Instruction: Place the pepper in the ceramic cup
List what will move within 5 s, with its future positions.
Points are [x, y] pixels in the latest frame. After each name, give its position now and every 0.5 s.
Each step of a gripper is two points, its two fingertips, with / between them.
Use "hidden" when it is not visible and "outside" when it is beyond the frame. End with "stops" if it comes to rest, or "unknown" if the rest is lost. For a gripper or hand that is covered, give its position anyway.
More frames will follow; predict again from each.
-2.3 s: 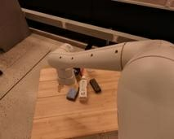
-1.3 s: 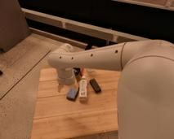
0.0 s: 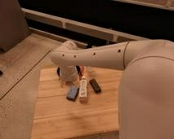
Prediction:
robot's right gripper: [62, 88]/[79, 87] [63, 77]/[79, 74] [62, 74]/[78, 70] [62, 73]/[78, 69] [67, 66]/[81, 62] [71, 63]/[84, 60] [75, 64]/[87, 61] [68, 67]/[79, 62] [68, 67]/[78, 62] [68, 68]/[77, 62] [71, 70]/[80, 65]

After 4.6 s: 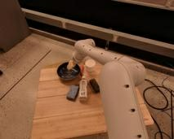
black bowl: [69, 72] [69, 72] [69, 72] [69, 72] [69, 72] [69, 72] [69, 72] [69, 72] [66, 72] [63, 72] [62, 72]
white ceramic cup: [90, 65] [92, 65] [94, 65] [96, 65] [97, 65] [98, 66] [99, 66] [98, 65] [98, 65] hidden hidden
robot's right gripper: [68, 69]/[77, 63] [72, 70]/[82, 65] [75, 69]/[85, 64] [78, 68]/[88, 64] [80, 69]/[90, 65] [80, 70]/[90, 66] [81, 69]/[92, 66] [81, 70]/[91, 67] [79, 71]/[89, 68] [75, 72]/[85, 68] [77, 73]/[84, 70]

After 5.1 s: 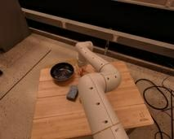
red chili pepper: [82, 71] [83, 71] [84, 64] [90, 58] [92, 59] [93, 59] [95, 59] [96, 59] [96, 61] [97, 62] [94, 62]
robot's right gripper: [78, 72]/[83, 70] [80, 69]/[81, 69] [81, 61]/[82, 60] [87, 55]/[88, 55] [88, 57]/[89, 56] [91, 56]/[92, 55] [93, 56]/[94, 56] [94, 56]/[95, 56] [94, 58]/[95, 58] [94, 59]/[95, 58] [92, 58]/[93, 58]

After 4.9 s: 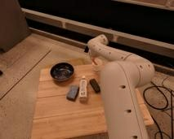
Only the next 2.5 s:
robot's right gripper: [92, 58]/[93, 58] [92, 58]/[93, 58] [89, 60]/[96, 60] [87, 62]/[100, 61] [87, 62]/[100, 61] [84, 61]/[97, 60]

